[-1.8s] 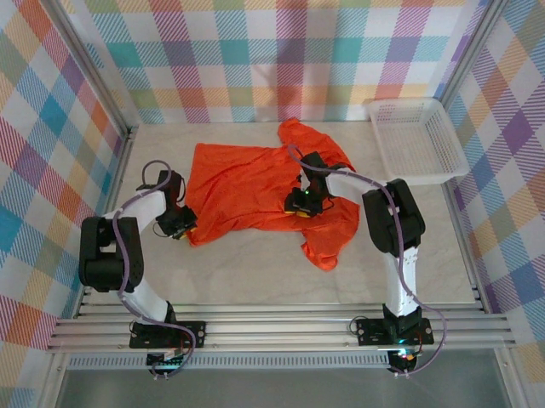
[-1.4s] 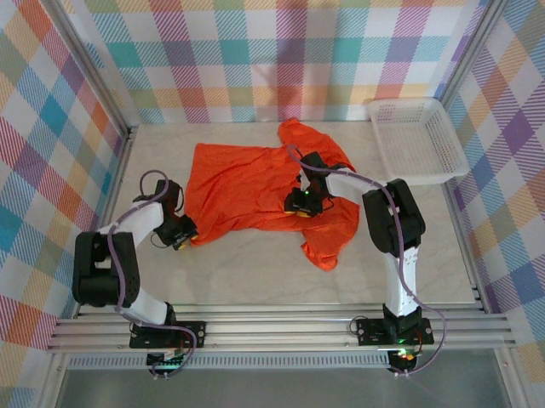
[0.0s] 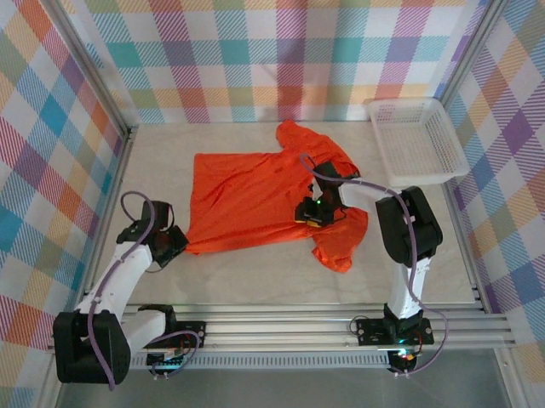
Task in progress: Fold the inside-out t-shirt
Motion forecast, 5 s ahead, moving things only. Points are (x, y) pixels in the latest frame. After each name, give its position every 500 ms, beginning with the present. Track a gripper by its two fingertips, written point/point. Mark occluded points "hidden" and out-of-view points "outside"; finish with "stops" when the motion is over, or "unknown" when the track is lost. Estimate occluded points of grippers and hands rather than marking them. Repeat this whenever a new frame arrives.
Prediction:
orange t-shirt: (278, 198) (279, 202) (279, 202) (272, 197) (266, 192) (271, 200) stops
robot's left gripper: (179, 248)/(179, 247) (177, 223)/(188, 214) (219, 186)/(227, 180) (207, 164)/(213, 159) (208, 165)/(217, 158) (211, 177)/(220, 170) (202, 176)/(211, 169) (211, 194)/(220, 187) (193, 222)/(201, 213) (186, 210)/(195, 202) (162, 258)/(171, 249)
robot's right gripper: (298, 221)/(309, 224) (299, 219)/(315, 224) (308, 233)/(325, 238) (321, 257)/(343, 263) (310, 231)/(331, 237) (310, 254)/(329, 262) (316, 258)/(337, 266) (295, 171)/(312, 178) (310, 154)/(325, 162) (309, 153)/(326, 162) (308, 227)/(325, 231)

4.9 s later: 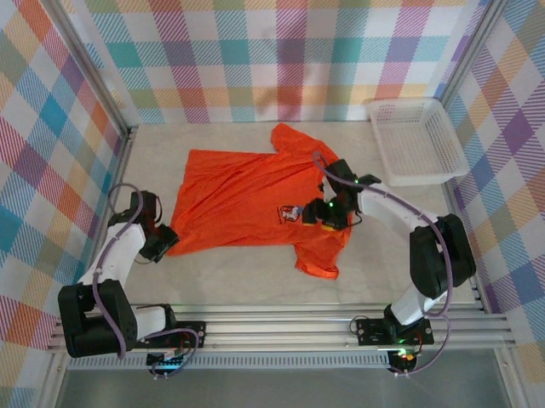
orange t-shirt: (269, 201) (269, 201) (269, 201) (269, 200) (269, 200) (269, 202) (268, 192) (257, 160) (245, 162) (250, 207) (261, 229)
robot's left gripper: (163, 254)/(172, 245) (166, 256)/(173, 246) (168, 245)/(168, 245) (160, 224)/(160, 223) (162, 229)/(162, 229) (153, 220)/(153, 219) (155, 217)/(155, 217) (138, 116)/(138, 116) (84, 90)/(85, 90) (99, 92)/(99, 92) (194, 170)/(195, 170)
robot's right gripper: (306, 221)/(322, 225) (309, 227)/(326, 231) (312, 241)/(328, 245) (327, 279)/(341, 281) (326, 276)/(331, 277) (336, 265)/(336, 265) (339, 252)/(339, 252) (357, 114)/(357, 114) (405, 109)/(405, 109) (395, 103)/(396, 103) (338, 144)/(338, 144)

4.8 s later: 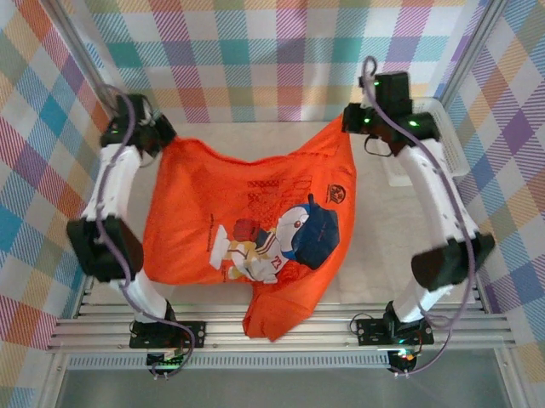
orange t-shirt: (254, 224) (268, 234) (267, 232) (267, 232) (267, 232) (267, 232) (260, 192) (255, 97) (251, 141) (252, 181) (267, 193)
robot's left gripper: (172, 134)/(172, 134) (200, 172)/(200, 172) (185, 144)/(195, 134) (195, 170)/(201, 165) (202, 173)/(210, 166) (201, 162)/(201, 162) (172, 102)/(172, 101) (112, 57)/(112, 57) (61, 62)/(62, 61) (126, 80)/(126, 80) (191, 139)/(191, 139)
robot's right gripper: (348, 115)/(348, 115) (336, 160)/(336, 160) (334, 149)/(334, 149) (329, 150)/(330, 150) (329, 151)/(329, 151) (329, 153)/(329, 153) (353, 111)/(353, 111) (409, 48)/(409, 48) (453, 72)/(453, 72) (398, 63)/(398, 63) (345, 118)/(345, 118)

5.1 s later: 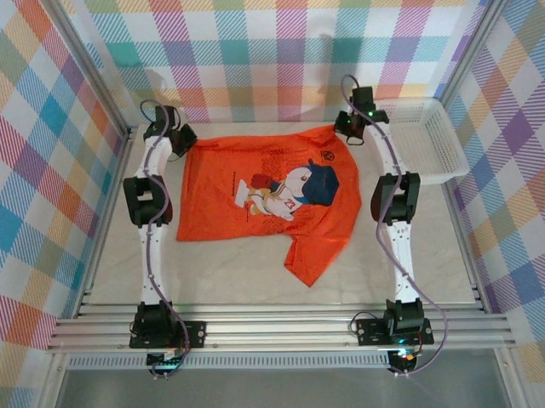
orange t-shirt: (271, 194) (270, 193) (270, 195) (269, 206) (267, 217) (267, 217) (267, 217) (267, 217) (267, 216) (267, 216) (268, 206)
robot's left gripper: (194, 141)/(194, 141) (180, 148)/(194, 134) (216, 193)/(231, 179) (202, 225)/(220, 211) (197, 205)/(217, 192) (199, 197)/(218, 185) (200, 198)/(219, 186) (199, 198)/(218, 186) (200, 201)/(219, 189) (199, 199)/(221, 183) (201, 171)/(219, 158)
robot's right gripper: (342, 126)/(342, 126) (335, 115)/(344, 123) (315, 188)/(326, 195) (336, 242)/(348, 249) (330, 188)/(338, 193) (314, 153)/(322, 159) (311, 157)/(318, 163) (311, 145)/(311, 145) (301, 134)/(309, 140) (305, 151)/(315, 157) (320, 141)/(330, 148)

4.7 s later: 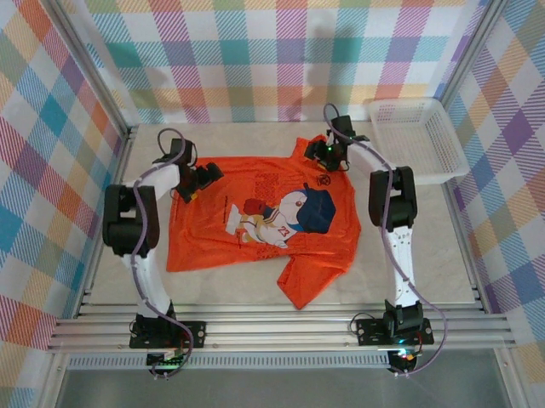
orange t-shirt: (267, 216) (268, 200) (268, 200) (270, 195) (272, 187) (273, 187) (273, 187) (273, 187) (273, 187) (269, 192) (264, 198)
robot's left gripper: (197, 194)/(218, 179) (198, 169)/(217, 156) (187, 192)/(209, 179) (187, 223)/(206, 208) (181, 222)/(200, 207) (171, 238)/(183, 227) (173, 233)/(178, 228) (173, 224)/(173, 224) (170, 219)/(170, 219) (164, 221)/(164, 221) (164, 228)/(164, 228)
robot's right gripper: (308, 156)/(319, 164) (325, 134)/(336, 142) (312, 165)/(326, 173) (328, 202)/(342, 212) (336, 196)/(351, 207) (324, 232)/(339, 238) (318, 249)/(333, 252) (299, 267)/(315, 269) (303, 266)/(305, 266) (317, 264)/(317, 264) (332, 243)/(332, 243)

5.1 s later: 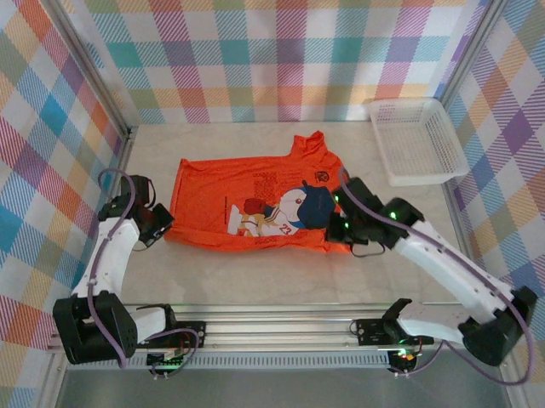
robot's left gripper: (165, 229)/(165, 228) (169, 220)/(169, 220) (169, 208)/(170, 208) (169, 206)/(175, 202) (193, 189)/(210, 178) (211, 209)/(228, 200) (210, 209)/(226, 200) (207, 209)/(223, 200) stops
robot's right gripper: (331, 232)/(331, 232) (321, 186)/(321, 186) (321, 171)/(321, 171) (308, 165)/(313, 166) (309, 179)/(319, 183) (306, 190)/(317, 195) (310, 193)/(312, 194) (306, 194)/(318, 198) (312, 191)/(312, 191) (303, 179)/(303, 179) (285, 174)/(298, 179)

